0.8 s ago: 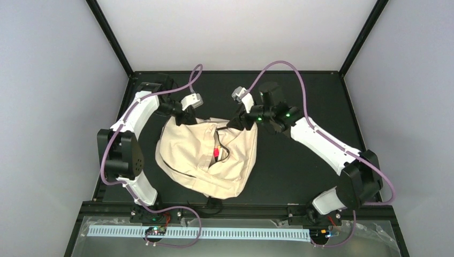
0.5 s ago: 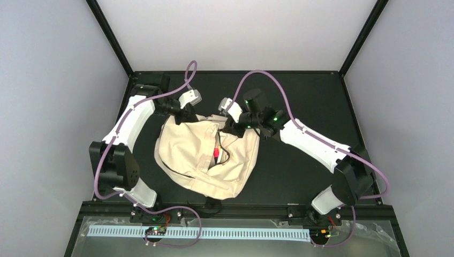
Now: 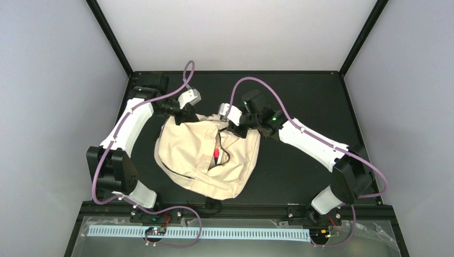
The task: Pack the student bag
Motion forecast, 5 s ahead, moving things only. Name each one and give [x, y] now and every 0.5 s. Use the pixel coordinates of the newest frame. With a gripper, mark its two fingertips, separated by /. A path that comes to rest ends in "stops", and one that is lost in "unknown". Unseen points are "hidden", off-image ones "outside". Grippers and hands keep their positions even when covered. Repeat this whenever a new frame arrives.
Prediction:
cream fabric backpack: [207, 155] [207, 155] [206, 155] [205, 156] [205, 157] [206, 156] [209, 154] [213, 151] [205, 148] [214, 145] [218, 143]
left gripper: [199, 122]/[200, 120] [199, 122]/[200, 120] [199, 121]/[200, 119] [199, 123]/[201, 121] [200, 124]/[201, 122] [205, 130]/[207, 128] [213, 132]/[214, 130] [218, 126]/[219, 124] [202, 125]/[203, 123] [196, 135]/[197, 133] [193, 120]/[196, 116]
right gripper: [226, 128]/[227, 131] [220, 129]/[221, 132] [231, 145]/[233, 147] [228, 144]/[229, 147] [225, 144]/[226, 146] [224, 141]/[225, 143] [225, 139]/[227, 142] [231, 132]/[232, 134] [217, 112]/[218, 114] [211, 102]/[212, 104] [215, 111]/[216, 113]

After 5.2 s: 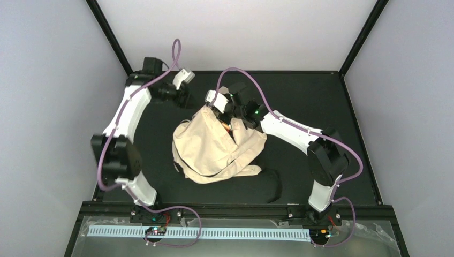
cream fabric backpack: [218, 142] [218, 142] [217, 142] [213, 147] [219, 150] [217, 149] [215, 147] [203, 136] [200, 138] [207, 146] [206, 149]
left gripper: [192, 109]/[195, 104] [204, 123]/[206, 121] [205, 122]/[206, 120] [203, 120]/[204, 117] [208, 121]/[209, 117] [217, 122]/[220, 119] [217, 121]/[218, 119] [203, 111]/[204, 109] [198, 111]/[199, 109] [185, 112]/[186, 107] [163, 115]/[164, 106]
right gripper: [217, 117]/[219, 119] [220, 119]/[221, 121] [224, 129]/[225, 131] [231, 140]/[232, 143] [235, 142]/[236, 144] [234, 147]/[235, 149] [230, 157]/[232, 159] [231, 167]/[233, 169] [235, 170]/[236, 172] [258, 138]/[260, 143] [294, 108]/[294, 116]

